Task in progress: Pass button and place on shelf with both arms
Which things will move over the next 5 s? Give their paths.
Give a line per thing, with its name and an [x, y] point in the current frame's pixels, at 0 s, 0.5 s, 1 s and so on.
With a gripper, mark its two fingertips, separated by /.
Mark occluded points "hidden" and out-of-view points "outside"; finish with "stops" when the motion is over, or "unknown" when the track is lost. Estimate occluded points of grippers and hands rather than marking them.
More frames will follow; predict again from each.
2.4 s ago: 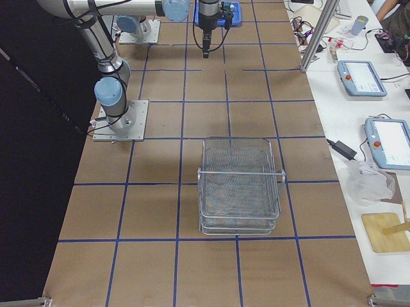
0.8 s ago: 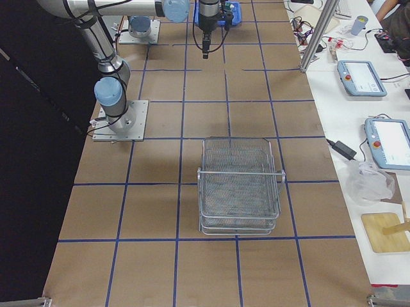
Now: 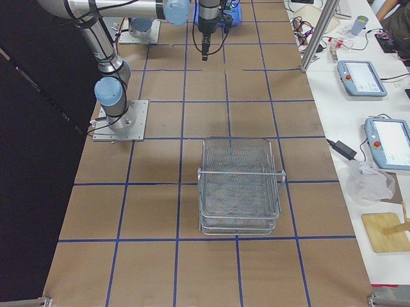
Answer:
robot's left gripper: [223, 10]/[219, 17] [221, 13]/[220, 16] [222, 11]/[221, 13] [225, 17]/[225, 17] [227, 29]/[228, 27] [221, 33]/[222, 29] [215, 36]/[216, 31] stops
robot's right gripper: [206, 48]/[205, 60] [206, 48]/[204, 61] [206, 48]/[204, 61] [210, 51]/[206, 65] [214, 49]/[205, 65] [222, 38]/[208, 52] [232, 37]/[214, 45] [228, 41]/[209, 46] [226, 39]/[206, 42] stops

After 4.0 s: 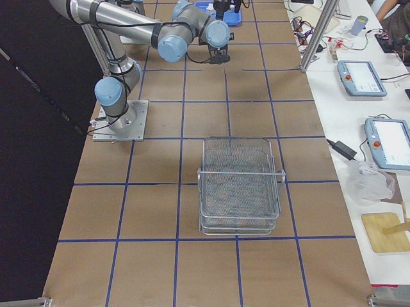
red-capped push button: hidden hidden hidden hidden hidden hidden [209, 56] [216, 87] [223, 118] [227, 138] [231, 152]
robot's left gripper: [217, 35]/[218, 30] [216, 35]/[217, 30] [215, 36]/[215, 31] [214, 36]/[215, 32] [214, 37]/[215, 31] [215, 33]/[215, 21] [224, 25]/[225, 15] [221, 19]/[223, 16] [212, 4]/[213, 10] outside outside
robot's right gripper: [226, 39]/[206, 42] [226, 37]/[207, 40] [226, 37]/[206, 40] [222, 38]/[208, 40] [219, 38]/[211, 39] [220, 39]/[211, 40] [215, 56]/[208, 60] [224, 81]/[219, 87] [229, 119]/[227, 127] [233, 143]/[232, 151] [236, 148]/[235, 158]

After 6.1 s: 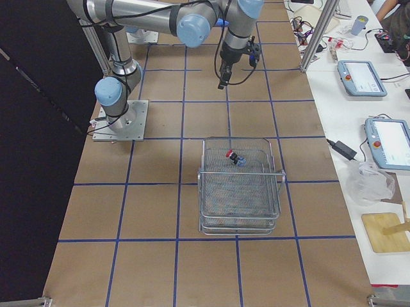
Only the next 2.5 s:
robot's right gripper: [222, 73]/[220, 89] [209, 50]/[206, 64] [204, 44]/[202, 56] stops

